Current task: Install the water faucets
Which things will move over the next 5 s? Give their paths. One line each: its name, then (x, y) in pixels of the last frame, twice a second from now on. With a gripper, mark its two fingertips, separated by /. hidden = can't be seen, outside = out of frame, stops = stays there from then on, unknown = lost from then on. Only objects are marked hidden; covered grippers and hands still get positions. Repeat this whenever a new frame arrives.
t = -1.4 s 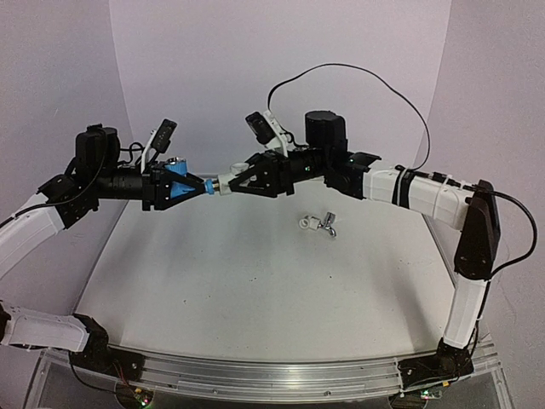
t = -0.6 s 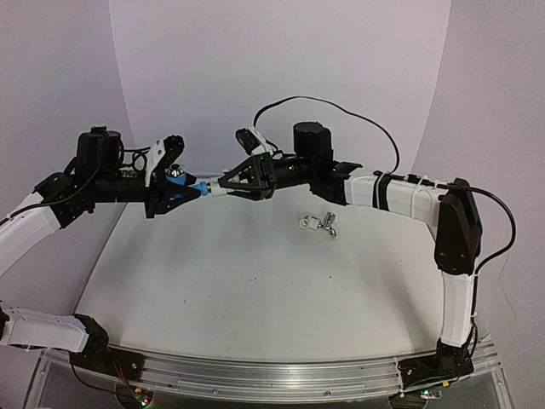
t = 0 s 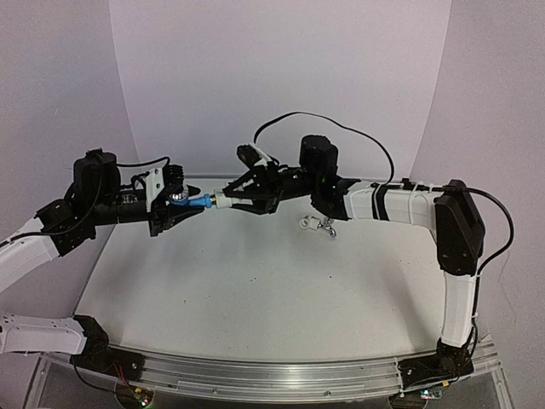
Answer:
blue plastic faucet: (185, 199) (186, 192) (187, 185) (187, 179) (187, 179) (187, 180) (184, 179) (182, 179) (181, 177) (181, 175) (179, 172)
white pipe elbow fitting: (231, 199) (244, 194) (256, 190) (263, 187) (251, 178) (242, 171) (237, 171) (233, 171) (231, 171) stops
left gripper: (205, 209)/(201, 190) (206, 199)/(202, 189) (206, 188)/(204, 188) (206, 177)/(206, 187) (206, 176)/(207, 188) (205, 175)/(207, 188) (203, 175)/(205, 188) (201, 175)/(203, 187) (201, 177)/(202, 185) (202, 179)/(202, 182) (200, 178)/(199, 176)
right gripper: (222, 191)/(230, 205) (236, 194)/(240, 196) (249, 197)/(250, 187) (256, 201)/(255, 181) (244, 192)/(242, 170) (235, 186)/(232, 163) (230, 187)/(227, 163) (226, 187)/(223, 164) (225, 185)/(223, 165) (225, 182)/(225, 168) (221, 176)/(224, 171)

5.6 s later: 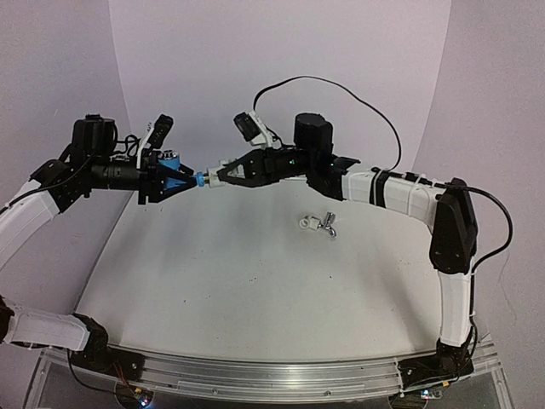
blue plastic faucet: (176, 173) (179, 179) (186, 187) (200, 200) (203, 199) (199, 192) (193, 190) (192, 194) (192, 200) stops
white pipe elbow fitting: (224, 173) (222, 180) (226, 187) (235, 199) (254, 228) (274, 258) (282, 257) (288, 252) (290, 251) (292, 255) (294, 263)
left gripper: (197, 183)/(194, 173) (196, 191)/(192, 174) (202, 197)/(198, 180) (214, 209)/(210, 193) (217, 207)/(211, 192) (214, 199)/(207, 187) (209, 195)/(202, 188) (209, 198)/(203, 193) (209, 204)/(203, 199) stops
right gripper: (217, 173)/(221, 178) (213, 174)/(221, 188) (216, 177)/(220, 196) (221, 185)/(224, 209) (233, 188)/(237, 216) (251, 194)/(261, 217) (274, 239)/(289, 245) (279, 257)/(295, 253) (282, 252)/(295, 246) (284, 252)/(296, 252) (285, 257)/(298, 267)

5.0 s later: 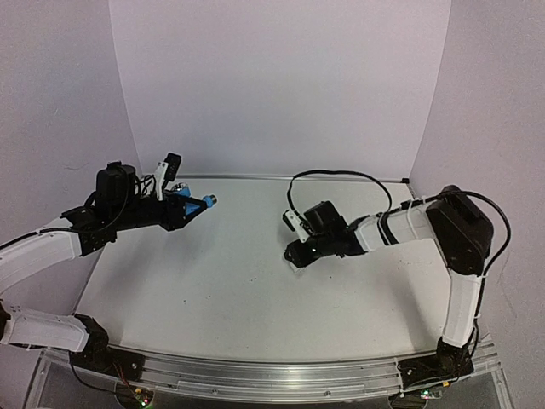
blue plastic faucet: (190, 200) (189, 200) (187, 200) (186, 201) (184, 205) (183, 207) (188, 206) (192, 204) (196, 201) (196, 191) (196, 181)
white pipe elbow fitting: (295, 262) (291, 265) (287, 268) (283, 271) (281, 271) (280, 267) (284, 244) (289, 220) (289, 199) (270, 185) (251, 172)
left gripper: (207, 204)/(202, 200) (206, 205)/(201, 201) (204, 205)/(199, 201) (203, 206)/(198, 202) (202, 209)/(196, 205) (201, 212)/(196, 207) (206, 209)/(203, 206) (211, 206)/(209, 206) (215, 202)/(214, 204) (215, 190)/(216, 196) (214, 178)/(218, 188)
right gripper: (285, 256)/(299, 267) (280, 264)/(293, 264) (275, 271)/(287, 261) (276, 282)/(284, 259) (280, 282)/(284, 261) (283, 276)/(284, 258) (282, 249)/(284, 238) (281, 222)/(285, 218) (278, 199)/(282, 199) (261, 188)/(262, 180) (245, 178)/(241, 161)

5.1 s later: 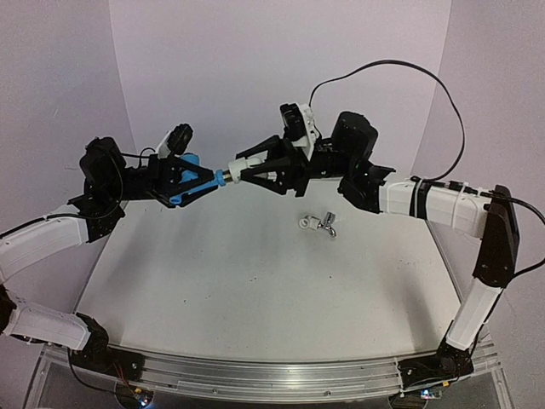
blue plastic faucet: (196, 179) (193, 174) (192, 172) (194, 169) (194, 167) (193, 167) (192, 171) (191, 179) (194, 189) (200, 196) (206, 211)
white pipe elbow fitting: (246, 168) (243, 164) (243, 163) (243, 161) (243, 162) (242, 165) (238, 171) (234, 181) (231, 190) (231, 196) (238, 210)
left gripper: (214, 175)/(218, 186) (213, 169)/(217, 180) (212, 169)/(215, 178) (214, 166)/(216, 175) (215, 166)/(216, 172) (214, 169)/(214, 170) (213, 177)/(210, 172) (210, 187)/(204, 176) (206, 198)/(201, 184) (208, 205)/(205, 189) (215, 219)/(213, 203)
right gripper: (240, 175)/(236, 156) (237, 171)/(233, 152) (237, 167)/(233, 152) (237, 163)/(233, 151) (236, 159)/(234, 152) (233, 159)/(237, 162) (229, 162)/(238, 176) (224, 169)/(236, 187) (220, 178)/(230, 196) (219, 184)/(225, 202) (222, 200)/(225, 222)

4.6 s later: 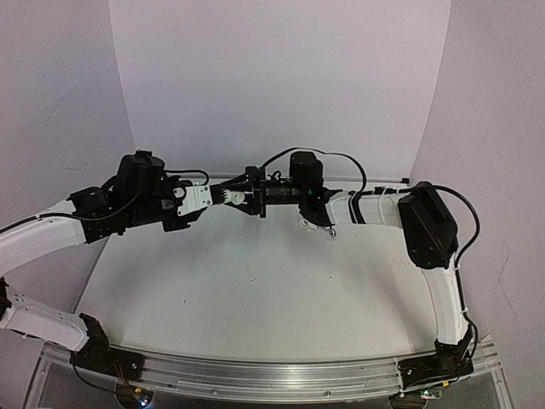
blue plastic faucet: (202, 198) (208, 216) (211, 210) (204, 183) (207, 178) (210, 188) (214, 200) (201, 205) (197, 195) stops
white pipe elbow fitting: (232, 197) (240, 215) (239, 208) (246, 177) (255, 173) (254, 185) (250, 199) (236, 204) (239, 197) stops
left gripper: (209, 207)/(207, 190) (217, 223)/(215, 208) (220, 218)/(212, 202) (223, 189)/(220, 185) (228, 182)/(226, 185) (227, 194)/(224, 189) (224, 208)/(220, 193) (213, 215)/(208, 199) (216, 203)/(212, 197) (217, 199)/(215, 194) (216, 201)/(213, 191)
right gripper: (219, 186)/(224, 203) (224, 206)/(225, 229) (259, 189)/(265, 212) (273, 194)/(275, 182) (259, 190)/(264, 168) (246, 189)/(251, 184) (236, 192)/(239, 208) (254, 196)/(256, 216) (268, 191)/(271, 179) (262, 189)/(268, 173) (249, 190)/(259, 189)

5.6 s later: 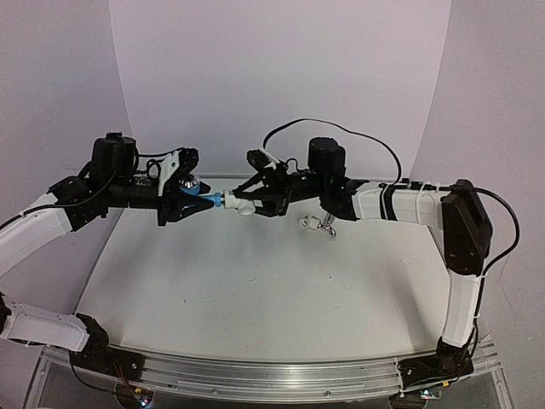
blue plastic faucet: (196, 193) (198, 187) (202, 193) (201, 195) (189, 187) (187, 186) (199, 185) (201, 188) (202, 191) (200, 194) (198, 195)
white pipe elbow fitting: (239, 202) (241, 191) (247, 196) (246, 198) (226, 187) (223, 187) (243, 187) (245, 191) (247, 194) (245, 199) (244, 202)
left gripper: (214, 204)/(210, 188) (216, 195)/(214, 189) (222, 198)/(220, 201) (220, 202)/(219, 202) (207, 197)/(202, 186) (206, 193)/(203, 187) (219, 187)/(215, 195) (221, 190)/(218, 199) (222, 192)/(219, 202) (219, 196)/(217, 206) (217, 198)/(216, 208)
right gripper: (232, 192)/(247, 209) (261, 197)/(272, 184) (253, 210)/(260, 188) (240, 210)/(246, 198) (230, 191)/(230, 201) (240, 190)/(239, 198) (243, 225)/(252, 193) (243, 222)/(253, 187) (242, 219)/(252, 182) (234, 216)/(239, 188) (228, 214)/(231, 192)

